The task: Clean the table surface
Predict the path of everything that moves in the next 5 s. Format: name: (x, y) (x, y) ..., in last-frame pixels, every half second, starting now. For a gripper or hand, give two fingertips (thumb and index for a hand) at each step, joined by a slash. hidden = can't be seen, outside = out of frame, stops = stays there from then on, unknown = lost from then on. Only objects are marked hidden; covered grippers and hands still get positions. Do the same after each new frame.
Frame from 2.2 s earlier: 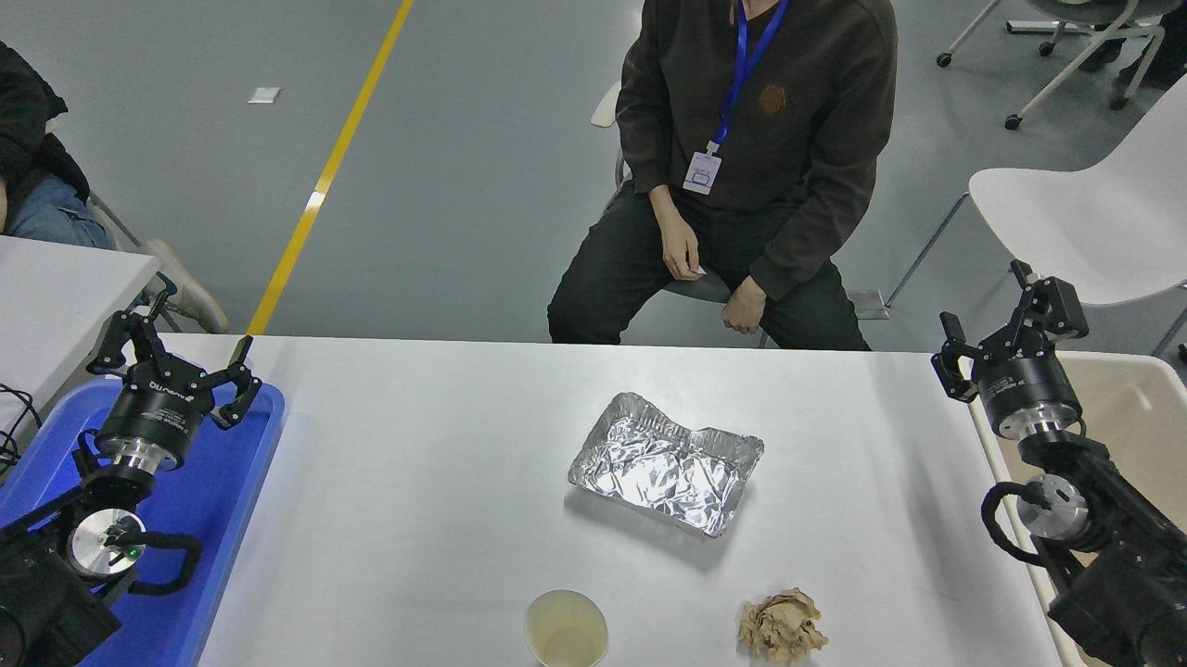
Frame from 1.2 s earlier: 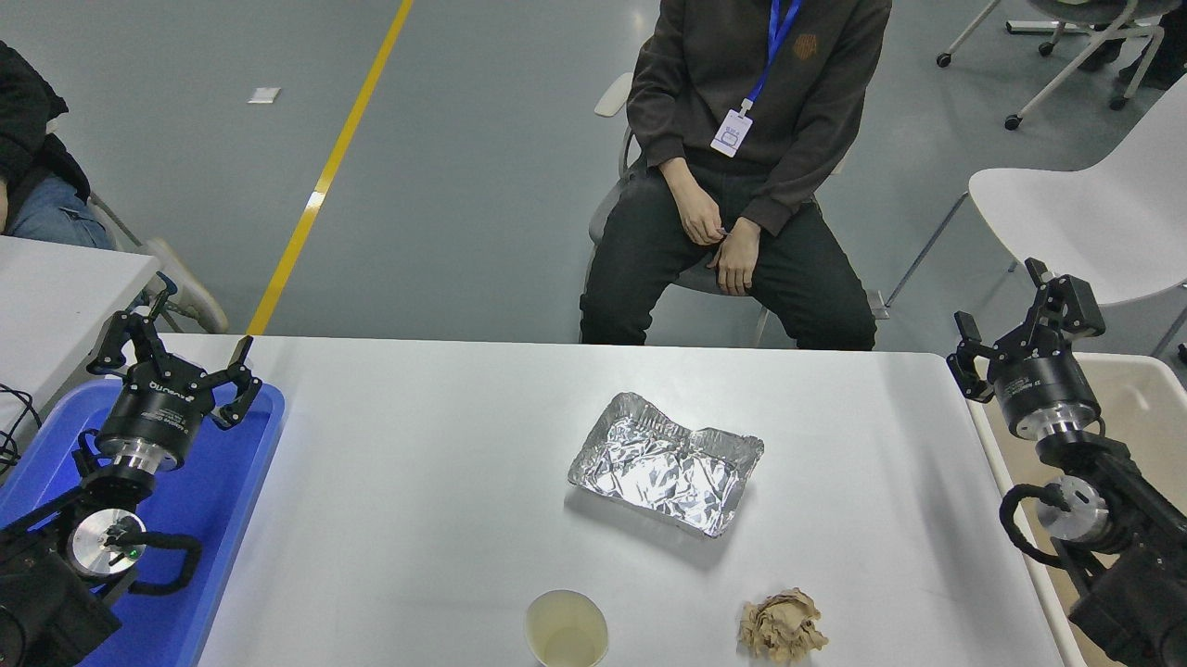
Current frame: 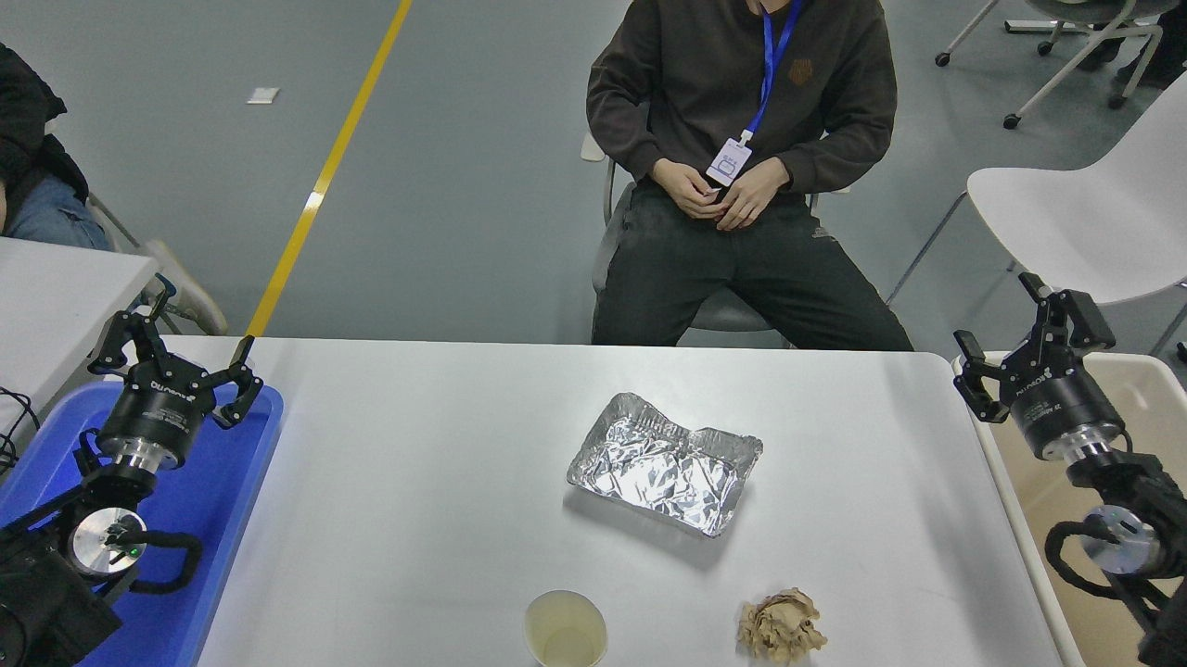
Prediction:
human hand on the left: (716, 193)/(720, 209) (707, 220)/(701, 231) (709, 217)/(707, 228) (714, 219)/(716, 232) stops
robot's right gripper: (1027, 269)/(966, 321) (996, 247)/(973, 319) (916, 330)/(943, 384) (801, 432)/(852, 459) (753, 518)/(812, 533) (720, 570)/(782, 594) (666, 571)/(726, 601) (620, 585)/(684, 613) (608, 617)/(678, 636) (591, 620)/(663, 645) (569, 637)/(642, 657)

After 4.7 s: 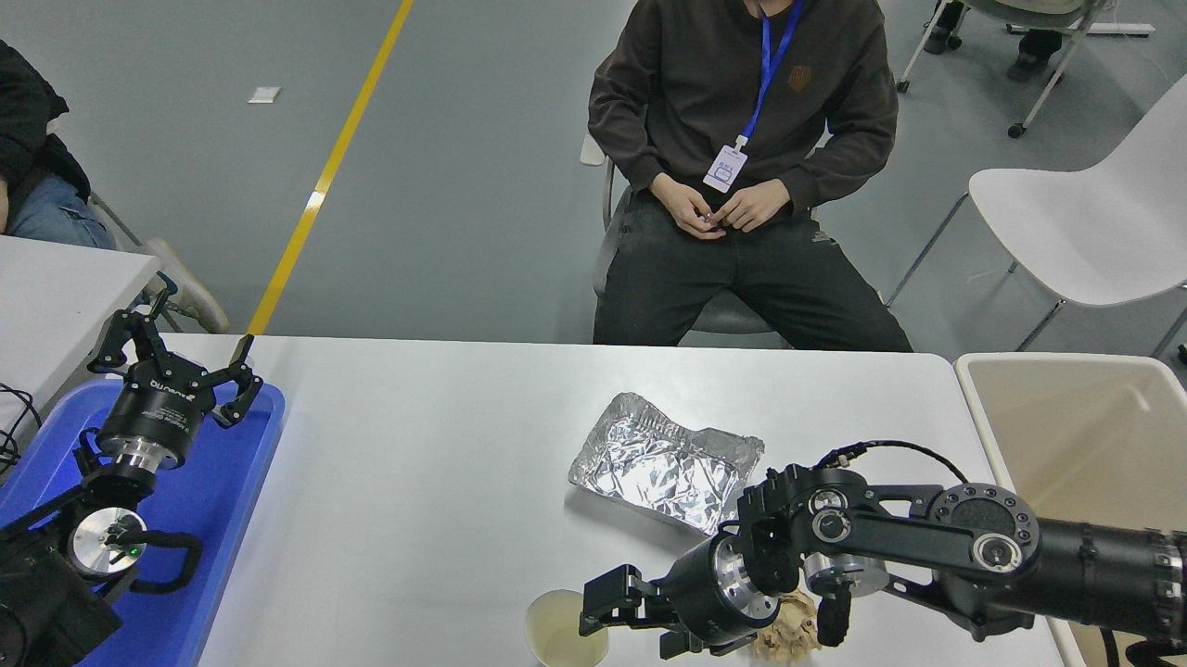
white paper cup: (566, 632) (566, 632) (566, 633) (569, 630) (597, 574) (673, 489) (759, 419) (853, 382) (1009, 332) (1101, 328) (1178, 380)
human hand on the left: (714, 219)/(718, 232) (714, 219)/(718, 232) (714, 219)/(718, 232) (714, 218)/(718, 231) (719, 215)/(723, 228) (736, 207)/(740, 220) (764, 196)/(768, 209) (778, 189)/(782, 201) (777, 191)/(781, 202) (770, 196)/(774, 207) (752, 202)/(756, 214)
human hand on the right: (718, 213)/(712, 224) (718, 213)/(712, 224) (718, 213)/(712, 224) (721, 212)/(716, 223) (751, 182)/(750, 190) (832, 36)/(840, 36) outside outside outside (855, 0)/(862, 0) (850, 3)/(855, 0)
robot's right gripper: (577, 626)/(650, 651) (559, 637)/(628, 656) (565, 641)/(607, 650) (582, 652)/(582, 652) (610, 593)/(610, 593) (689, 509)/(689, 509) (771, 435)/(771, 435) (889, 390)/(889, 390) (1025, 353)/(1025, 353) (1133, 342)/(1133, 342) outside

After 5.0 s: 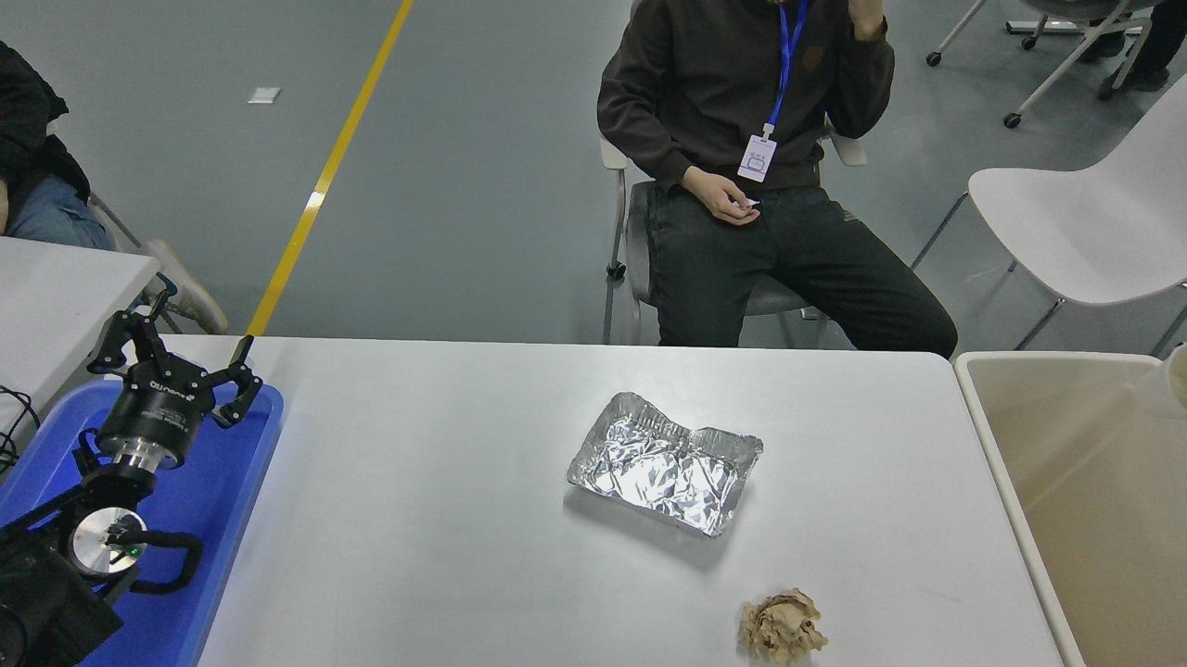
white paper cup: (1183, 384) (1185, 407) (1185, 460) (1165, 488) (1151, 494) (1042, 564) hidden hidden hidden hidden hidden
human hand on the left: (751, 202)/(755, 215) (727, 209)/(731, 220) (711, 213)/(711, 226) (716, 213)/(716, 226) (730, 208)/(728, 221) stops
human hand on the right: (849, 4)/(855, 0) (839, 9)/(840, 0) (778, 11)/(779, 0) stops
robot's right gripper: outside outside outside outside (1184, 520)/(1184, 520) (1157, 478)/outside (1159, 455)/outside (1133, 369)/(1119, 440) (1081, 294)/(1029, 358) (1034, 274)/(965, 327) (984, 304)/(914, 347)

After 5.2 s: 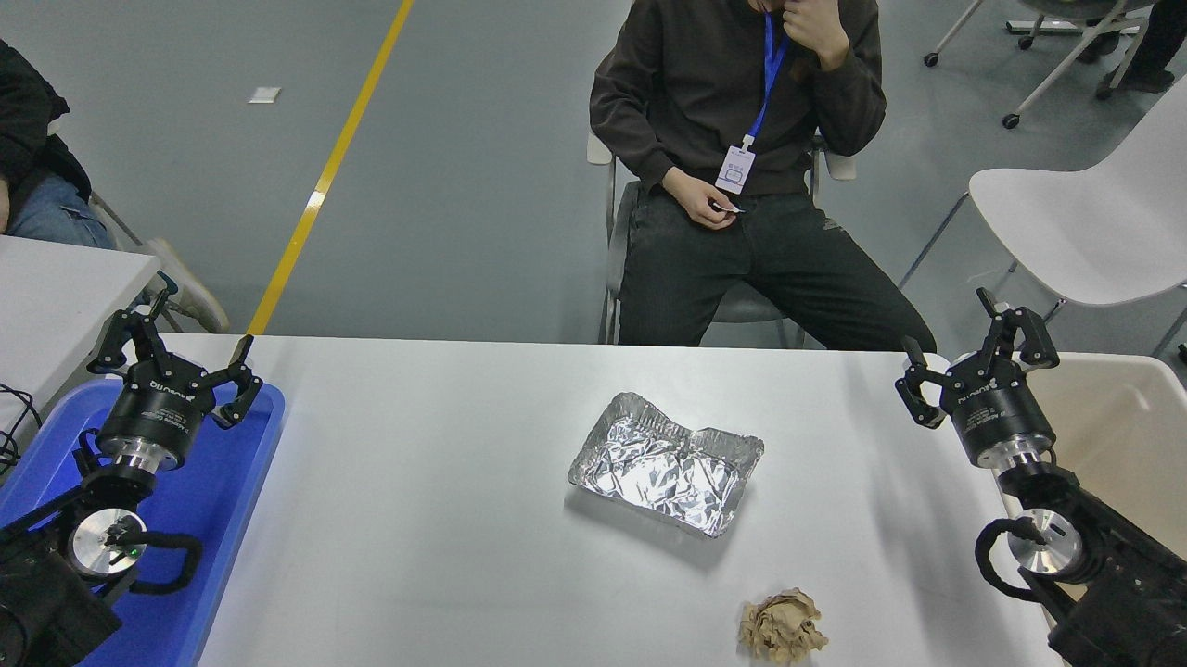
aluminum foil tray: (664, 465) (664, 465) (664, 465) (664, 465) (664, 465) (664, 465) (664, 465) (661, 464) (661, 464) (659, 462) (652, 438)
human hand on the right: (784, 11)/(786, 2) (813, 9)/(816, 0) (809, 9)/(811, 0) (804, 8)/(806, 0) (801, 7)/(803, 0) (797, 7)/(799, 0) stops
robot's right gripper: (982, 291)/(912, 334) (983, 274)/(914, 318) (954, 261)/(892, 311) (898, 211)/(861, 280) (835, 236)/(827, 312) (722, 362)/(747, 427) (690, 449)/(739, 500) (684, 458)/(733, 503) (698, 457)/(750, 500) (708, 482)/(716, 488) (705, 481)/(705, 481)

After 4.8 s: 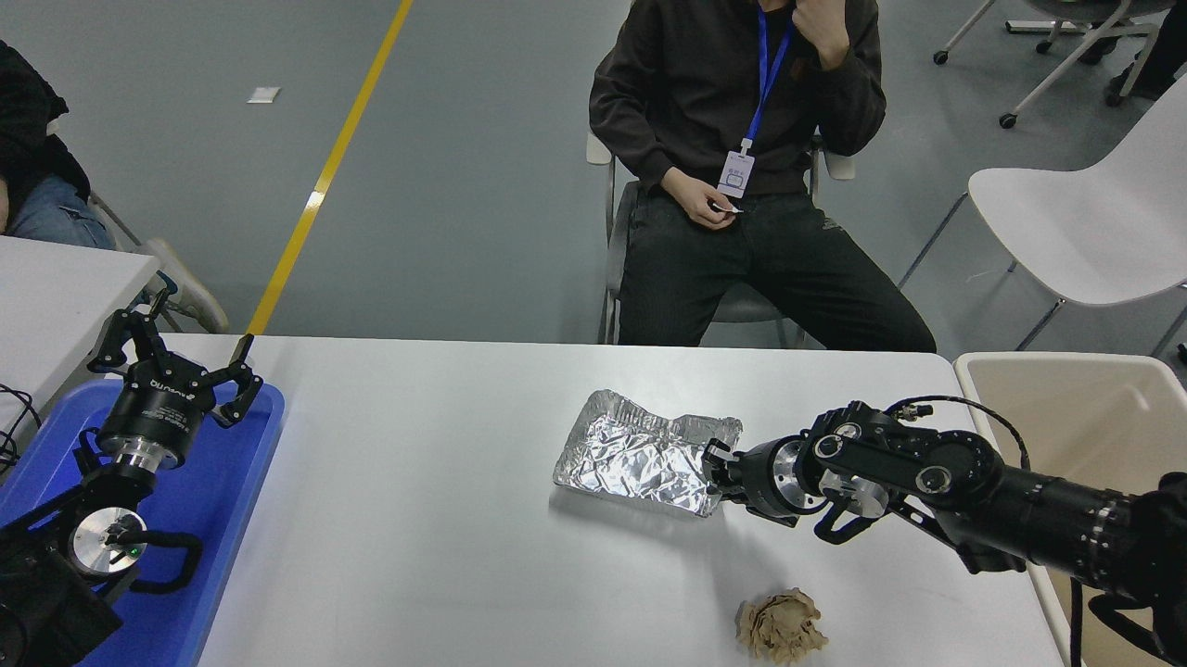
aluminum foil tray: (647, 454) (662, 406) (711, 359) (773, 337) (872, 321) (1040, 322) (1150, 364) (1163, 408) (1146, 465) (1159, 501) (1137, 515)
robot's right gripper: (708, 487)/(708, 487) (712, 455)/(712, 455) (763, 409)/(763, 409) (840, 379)/(840, 379) (949, 368)/(949, 368) (1107, 377)/(1107, 377) outside outside outside outside outside

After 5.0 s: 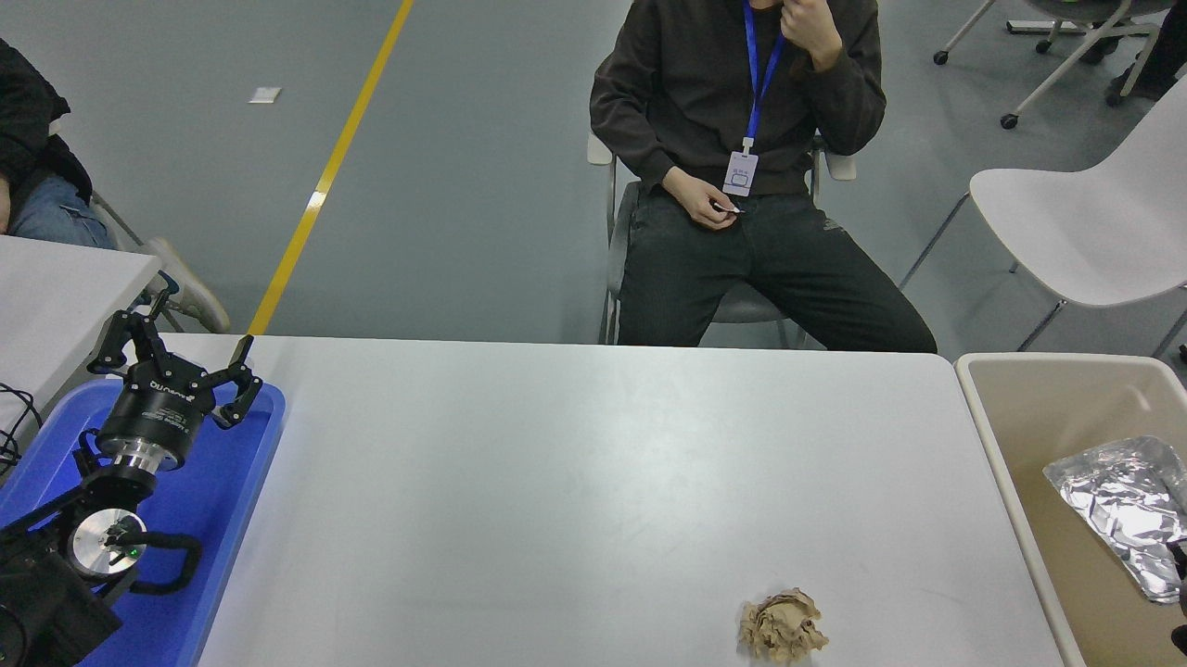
robot's right gripper: outside outside outside outside (1185, 417)/(1138, 481) (1167, 299)/(1093, 359) (1096, 254)/(1027, 318) (1008, 278)/(942, 331) (981, 306)/(914, 353) (973, 297)/(909, 344) (957, 285)/(897, 337)

